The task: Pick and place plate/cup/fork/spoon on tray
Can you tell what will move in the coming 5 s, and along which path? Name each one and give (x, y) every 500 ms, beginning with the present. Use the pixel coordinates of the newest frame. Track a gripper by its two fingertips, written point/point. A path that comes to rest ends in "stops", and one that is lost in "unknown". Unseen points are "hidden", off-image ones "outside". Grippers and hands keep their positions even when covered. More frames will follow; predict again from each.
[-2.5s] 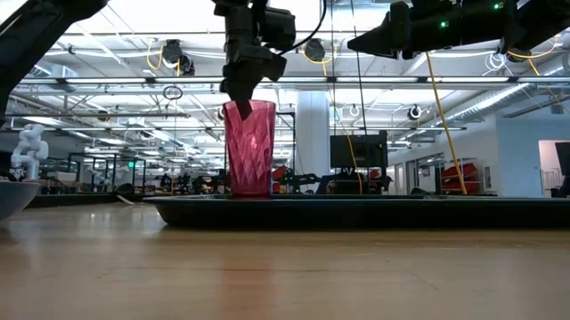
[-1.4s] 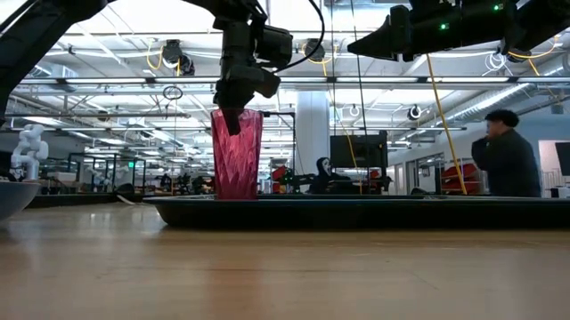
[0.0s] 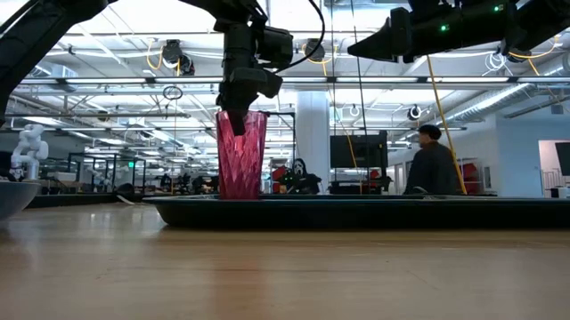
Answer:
blue plate: (7, 200) (7, 200) (7, 200) (7, 200) (7, 200) (7, 200) (12, 204) (15, 205) stops
robot's left gripper: (236, 137)/(238, 135) (234, 126)/(235, 124) (232, 83)/(233, 80) (193, 39)/(190, 32) (92, 85)/(73, 79) (44, 142)/(14, 135) (44, 190)/(15, 188) (57, 191)/(31, 190) (54, 191)/(28, 189) (66, 172)/(41, 169) (71, 193)/(46, 192)

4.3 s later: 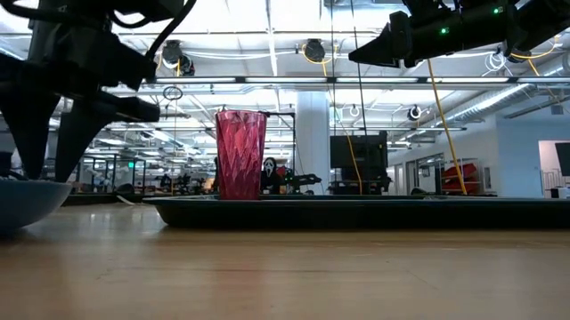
blue plate: (18, 204) (18, 204) (16, 204) (42, 175) (85, 85) (214, 55) (305, 102) (322, 148) (368, 145) (372, 156) (358, 172)
robot's left gripper: (60, 180)/(35, 178) (75, 182)/(51, 181) (54, 202)/(30, 201) (58, 198)/(57, 198) (99, 143)/(98, 143) (197, 132)/(197, 132) (253, 117)/(253, 116) (271, 131)/(272, 131) (308, 128)/(308, 128) (311, 146)/(311, 146) (315, 151)/(316, 151)
robot's right gripper: (352, 58)/(357, 60) (352, 58)/(356, 60) (352, 58)/(357, 60) (352, 58)/(356, 60) (352, 58)/(357, 60) (352, 58)/(356, 60) (352, 55)/(356, 57) (396, 54)/(404, 54) (403, 54)/(410, 54) stops

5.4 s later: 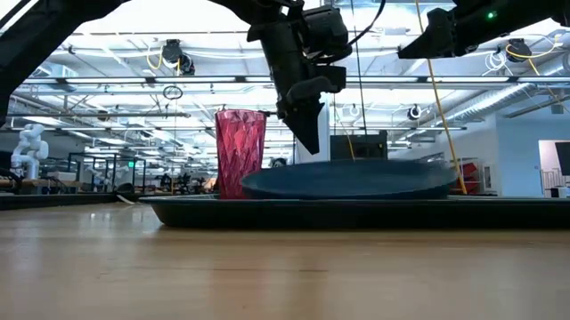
blue plate: (349, 183) (344, 195) stops
robot's left gripper: (314, 151)/(315, 151) (318, 149)/(319, 148) (339, 69)/(340, 66) outside outside (201, 9)/(203, 8) (165, 89)/(167, 89) (161, 143)/(161, 144) (163, 168)/(163, 168) (152, 193)/(146, 196) (149, 203)/(144, 207)
robot's right gripper: (402, 55)/(408, 55) (402, 56)/(408, 56) (400, 49)/(406, 48) (392, 45)/(396, 47) (386, 50)/(390, 52) (377, 41)/(381, 45) (350, 31)/(353, 34) (355, 31)/(358, 34) (360, 40)/(363, 42) stops

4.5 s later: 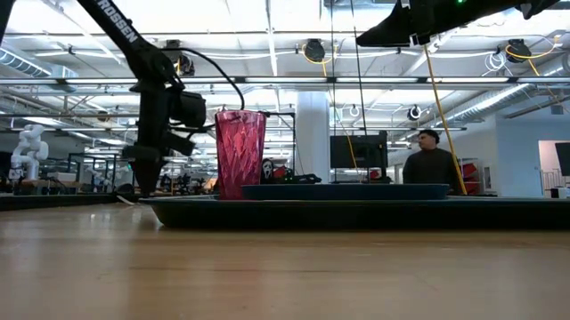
metal fork with orange handle: (135, 202) (135, 202) (135, 202) (135, 202) (140, 202) (159, 173) (180, 128) (209, 84) (237, 56) (263, 47) (279, 42)
robot's left gripper: (152, 194)/(147, 197) (149, 203)/(144, 207) (151, 203)/(149, 206) (151, 210)/(151, 212) (155, 206)/(155, 206) (155, 181)/(155, 181) (173, 132)/(173, 132) (197, 85)/(197, 85) (236, 71)/(236, 71) (255, 50)/(255, 50) (268, 37)/(268, 37)
robot's right gripper: (360, 41)/(363, 43) (360, 42)/(363, 44) (360, 42)/(363, 44) (360, 41)/(363, 43) (360, 41)/(363, 43) (360, 41)/(363, 43) (362, 40)/(367, 42) (348, 23)/(352, 27) (348, 25)/(352, 30) (346, 54)/(354, 64) (327, 32)/(330, 49)

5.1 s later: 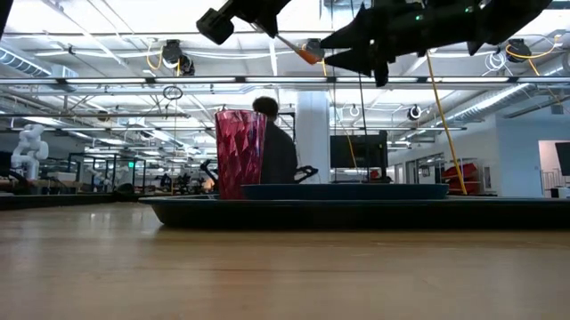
metal fork with orange handle: (282, 41) (293, 35) (301, 29) (301, 29) (312, 56) (337, 84) (372, 91) (390, 94) (413, 110) (436, 122) (458, 143)
robot's left gripper: (274, 34)/(274, 34) (282, 27)/(282, 27) (290, 20)/(290, 20) (290, 20)/(290, 20) (291, 18)/(290, 23) outside outside outside outside outside (218, 30)/(221, 30)
robot's right gripper: (324, 46)/(328, 60) (317, 43)/(320, 58) (318, 45)/(320, 54) (319, 50)/(319, 51) (328, 80)/(328, 80) (357, 102)/(357, 102) (386, 94)/(386, 94) (398, 91)/(398, 91) (425, 104)/(425, 104) (443, 104)/(443, 104) (449, 118)/(449, 118)

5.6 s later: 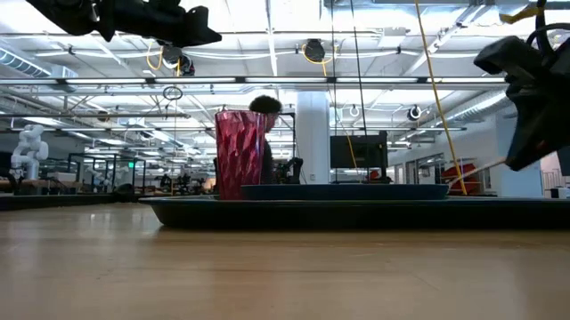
robot's left gripper: (220, 38)/(222, 37) (220, 38)/(222, 38) (220, 38)/(222, 38) (219, 38)/(222, 37) (223, 35)/(225, 35) (226, 41)/(228, 40) (226, 41)/(228, 40) (226, 46)/(228, 46) stops
robot's right gripper: (508, 154)/(508, 154) (508, 159)/(508, 159) (498, 155)/(514, 164) (502, 158)/(514, 165) (491, 157)/(486, 157) (445, 164)/(441, 161) (431, 188)/(425, 184) (426, 201)/(420, 196) (426, 200)/(421, 195) (425, 200)/(421, 195) (421, 195)/(418, 190)

